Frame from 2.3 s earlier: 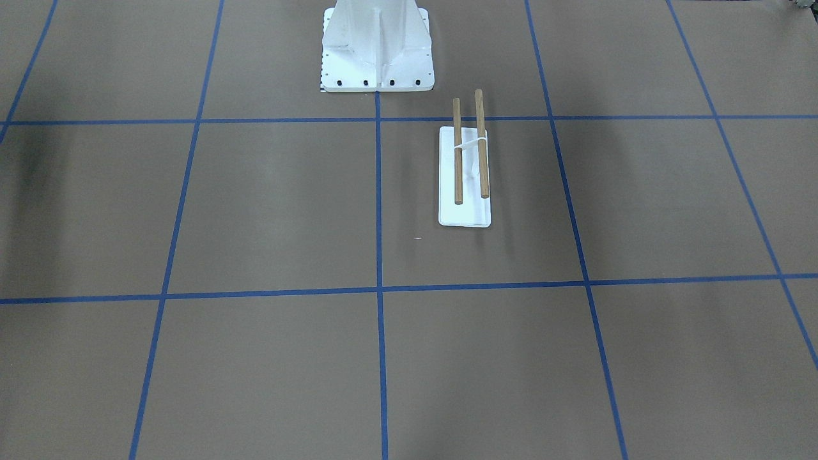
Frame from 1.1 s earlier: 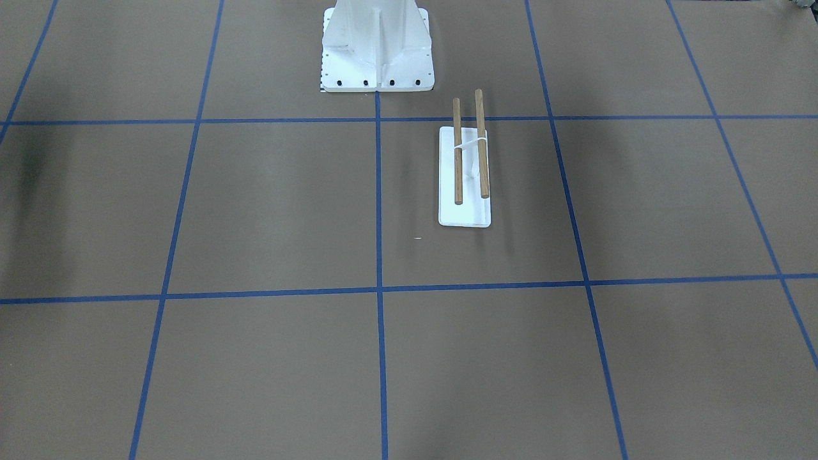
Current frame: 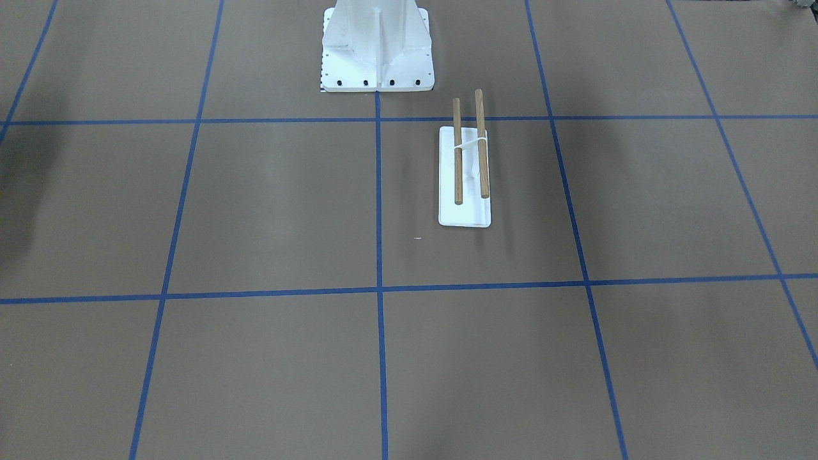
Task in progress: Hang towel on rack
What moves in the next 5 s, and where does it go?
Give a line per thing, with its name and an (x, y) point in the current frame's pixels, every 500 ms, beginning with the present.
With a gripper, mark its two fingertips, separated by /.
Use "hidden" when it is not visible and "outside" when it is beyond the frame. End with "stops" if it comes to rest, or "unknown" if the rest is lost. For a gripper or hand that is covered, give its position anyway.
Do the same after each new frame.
robot's left gripper: outside outside outside outside outside outside outside outside outside outside outside/(814, 195)
robot's right gripper: outside outside outside outside outside outside outside outside outside outside (40, 275)/(38, 276)

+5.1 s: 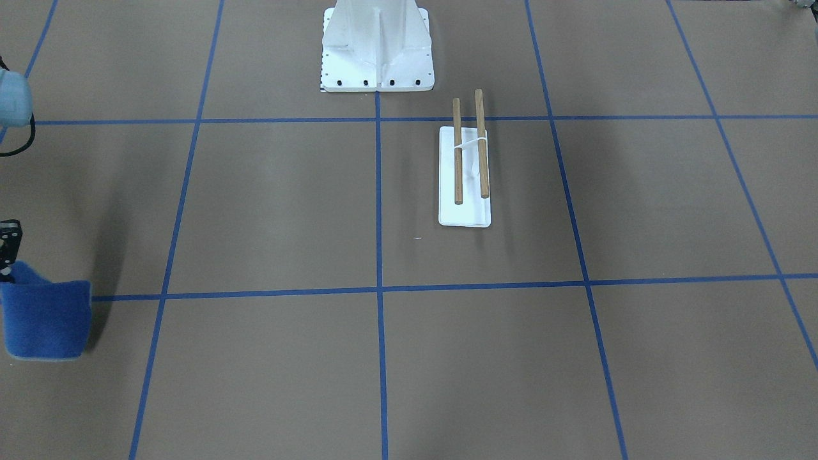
blue towel: (46, 316) (180, 295) (252, 279) (310, 265) (343, 253) (363, 243) (372, 236) (371, 233) (371, 231) (376, 234) (386, 242)
robot's left gripper: outside/(801, 202) (737, 231)/(696, 233) (588, 216)/(563, 238) (484, 221)/(465, 247) (444, 220)/(432, 249) (429, 222)/(419, 251) (418, 221)/(409, 250) (412, 237)/(408, 252) (411, 250)/(411, 251) (407, 246)/(406, 246) (404, 240)/(404, 241)
robot's right gripper: (58, 272)/(57, 272) (172, 255)/(171, 255) (262, 239)/(261, 239) (315, 224)/(314, 224) (346, 211)/(345, 211) (364, 201)/(363, 201) (373, 196)/(372, 196) (371, 190)/(370, 190) (366, 188)/(365, 188) (364, 186)/(344, 191) (360, 168)/(308, 181)

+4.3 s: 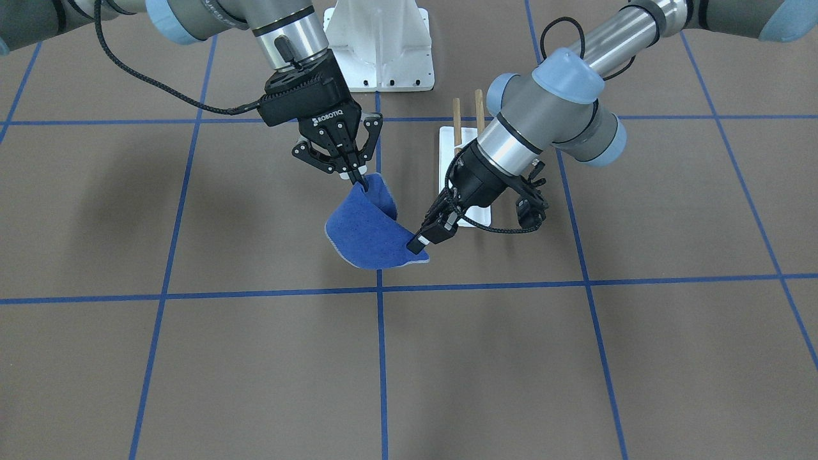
blue towel: (371, 230) (381, 238) (392, 243) (402, 209) (413, 175) (424, 144) (444, 151) (463, 159) (481, 166) (466, 163) (465, 162)
robot's left gripper: (409, 249)/(409, 249) (404, 242)/(404, 243) (406, 233)/(406, 233) (425, 195)/(425, 195) (405, 141)/(405, 141) (450, 125)/(450, 125) (508, 137)/(508, 137) (533, 159)/(533, 159) (537, 175)/(538, 176) (555, 180)/(545, 181) (619, 204)/(589, 202)
robot's right gripper: (361, 190)/(360, 190) (365, 178)/(330, 187) (341, 167)/(288, 179) (278, 199)/(221, 205) (214, 244)/(153, 251) (151, 277)/(86, 286) (107, 290)/(39, 298) (92, 293)/(23, 301) (91, 293)/(22, 301) (80, 295)/(10, 303) (27, 292)/outside

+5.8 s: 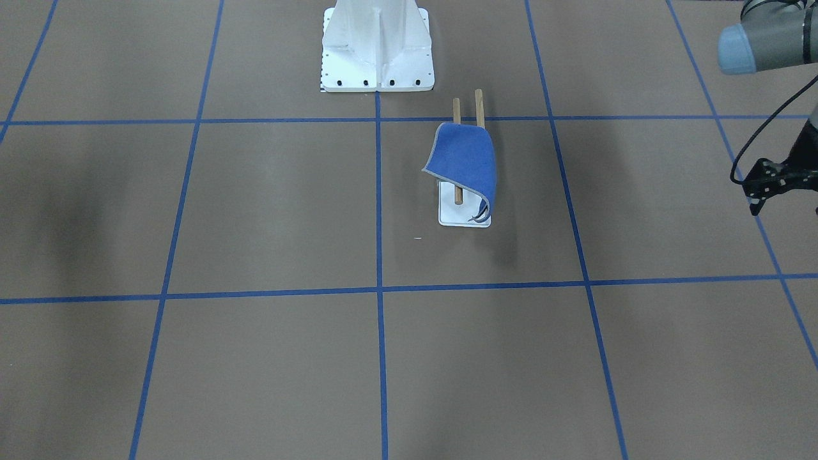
robot's left gripper: (811, 219)/(750, 216) outside outside outside outside stops

